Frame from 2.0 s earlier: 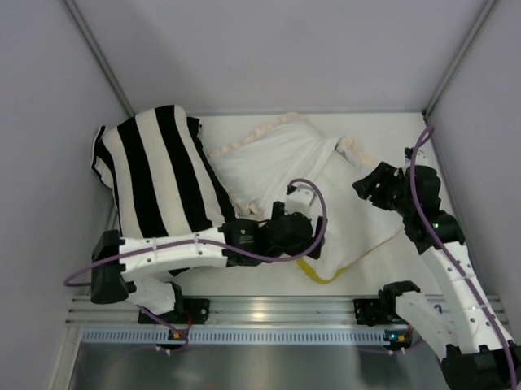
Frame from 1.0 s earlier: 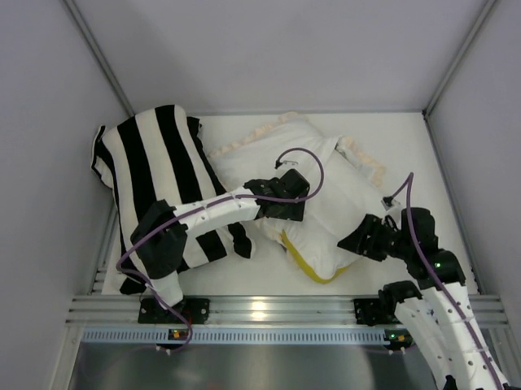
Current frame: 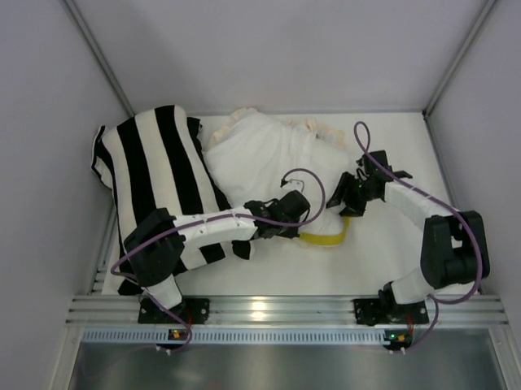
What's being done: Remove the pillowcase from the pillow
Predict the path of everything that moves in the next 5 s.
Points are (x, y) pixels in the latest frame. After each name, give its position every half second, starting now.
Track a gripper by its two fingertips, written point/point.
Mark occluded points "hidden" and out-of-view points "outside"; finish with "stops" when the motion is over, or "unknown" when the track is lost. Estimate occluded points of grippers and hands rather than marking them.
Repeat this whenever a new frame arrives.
white pillow with yellow band: (285, 178) (293, 180) (295, 181) (295, 181) (295, 180) (334, 178) (369, 181) (377, 184) (379, 185) (382, 188) (391, 195)
white pillowcase with peach ruffle: (270, 162) (270, 162) (270, 162) (270, 162) (270, 162) (290, 181) (315, 197) (320, 200) (324, 201) (325, 203) (327, 211)
robot's left gripper: (294, 231)/(294, 231) (295, 229)/(295, 229) (295, 229)/(295, 229) (292, 227)/(292, 227) (288, 226)/(288, 226) (287, 220)/(287, 220) (287, 220)/(287, 220) (286, 221)/(293, 222) (266, 219)/(288, 222) (274, 224)/(280, 225) (260, 217)/(260, 217)
robot's right gripper: (326, 207)/(338, 214) (342, 216)/(356, 220) (333, 230)/(347, 236) (324, 234)/(334, 240) (332, 228)/(333, 228) (365, 203)/(365, 203) (402, 193)/(403, 193) (420, 193)/(421, 193) (422, 192)/(423, 193) (422, 192)/(423, 192) (450, 187)/(451, 188)

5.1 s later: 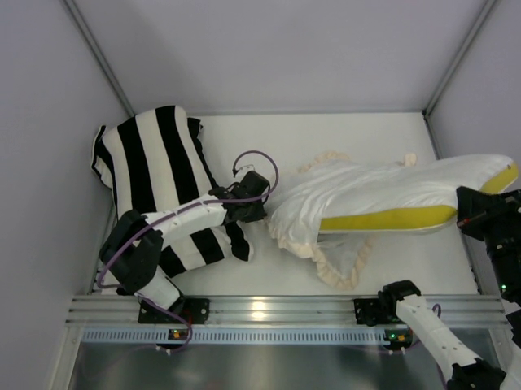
white pillow with yellow band: (394, 197) (402, 203) (402, 206) (399, 208) (401, 207) (401, 206) (400, 201) (396, 198) (392, 196) (374, 190) (324, 180)
white pillowcase with peach ruffle: (327, 213) (327, 222) (326, 223) (326, 222) (330, 222) (326, 220) (326, 215) (324, 211) (322, 207) (320, 195) (312, 162)
robot's left gripper: (260, 216)/(260, 216) (259, 216)/(260, 216) (261, 219)/(261, 219) (261, 215)/(283, 213) (277, 245)/(296, 250) (291, 254)/(310, 264) (293, 242)/(303, 245) (291, 234)/(291, 234) (275, 216)/(275, 216) (274, 204)/(274, 204) (239, 165)/(262, 157)
robot's right gripper: (464, 186)/(466, 187) (488, 187)/(489, 187) (492, 189)/(493, 189) (478, 191)/(479, 191) (479, 183)/(480, 184) (475, 182)/(476, 182) (475, 182)/(476, 182) (474, 182)/(475, 183) (470, 186)/(471, 187) (451, 191)/(452, 191) (343, 221)/(344, 221)

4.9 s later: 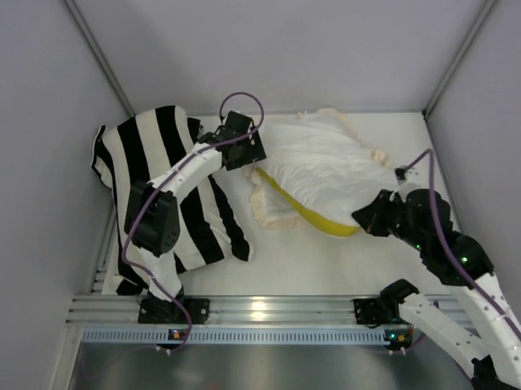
white pillow with yellow band: (324, 177) (322, 196) (323, 204) (314, 205) (297, 204) (280, 203) (277, 203) (277, 204) (275, 207) (268, 213) (264, 218)
white pillowcase with peach ruffle: (313, 163) (309, 157) (305, 153) (299, 153) (290, 155) (281, 157) (279, 158) (280, 158) (281, 161) (282, 166) (284, 166)
black and white striped pillow: (162, 192) (162, 192) (162, 192) (160, 193) (157, 194) (154, 196) (153, 196) (153, 196) (153, 196) (150, 196) (148, 197)
robot's left gripper: (241, 166)/(263, 159) (242, 175)/(267, 169) (276, 203)/(301, 204) (288, 229)/(314, 235) (270, 216)/(298, 220) (272, 224)/(299, 229) (302, 238)/(328, 244) (309, 242)/(327, 246) (311, 245)/(311, 245) (292, 250)/(292, 250) (287, 252)/(287, 252)
robot's right gripper: (354, 213)/(355, 213) (302, 257)/(314, 250) (359, 188)/(382, 190) (380, 203)/(396, 211) (316, 226)/(327, 230) (368, 170)/(384, 177) (368, 193)/(382, 200) (369, 193)/(383, 201) (353, 198)/(366, 203) (323, 200)/(337, 203) (327, 195)/(328, 195)

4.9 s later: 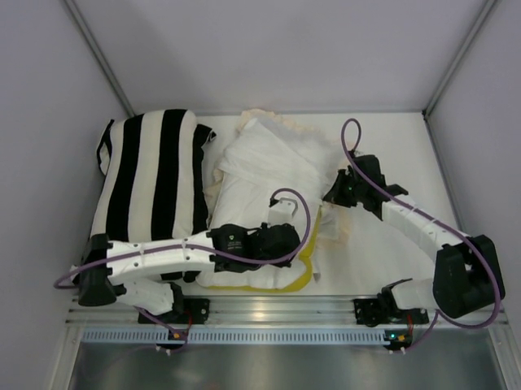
white pillow with yellow band: (266, 216) (258, 223) (266, 225) (277, 223) (311, 214) (337, 202) (353, 198) (306, 224) (295, 221) stops
white pillowcase with peach ruffle: (282, 166) (289, 166) (303, 166) (327, 166) (398, 175) (466, 167) (470, 174) (457, 155) (452, 163) (427, 193) (427, 194)
robot's left gripper: (289, 252)/(289, 252) (258, 247)/(258, 247) (240, 248)/(240, 248) (233, 245)/(233, 245) (235, 237)/(235, 237) (242, 226)/(242, 226) (260, 231)/(260, 231) (237, 260)/(237, 260) (237, 260)/(237, 260) (243, 260)/(243, 260) (245, 260)/(245, 260)
robot's right gripper: (325, 198)/(325, 198) (337, 161)/(338, 161) (358, 152)/(359, 153) (401, 134)/(401, 134) (483, 102)/(483, 102) outside outside outside outside (433, 152)/(444, 168) (348, 161)/(360, 166)

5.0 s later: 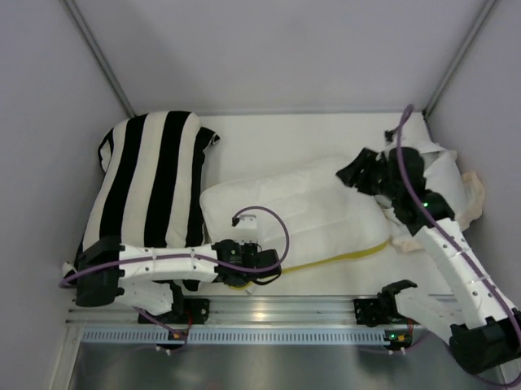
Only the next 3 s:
white pillow with yellow band: (295, 218) (292, 210) (291, 194) (306, 164) (341, 138) (351, 137) (344, 144)
white pillowcase with peach ruffle: (427, 193) (427, 193) (428, 191) (432, 183) (438, 177) (440, 179) (442, 181)
robot's left gripper: (246, 260)/(246, 260) (252, 256)/(252, 256) (255, 242)/(255, 242) (274, 200)/(274, 200) (296, 161)/(296, 161) (310, 159)/(312, 159) (313, 167)/(338, 166)
robot's right gripper: (338, 174)/(350, 178) (301, 248)/(313, 249) (296, 231)/(309, 233) (310, 190)/(321, 195) (334, 172)/(342, 180) (359, 175)/(367, 185) (351, 161)/(364, 168)

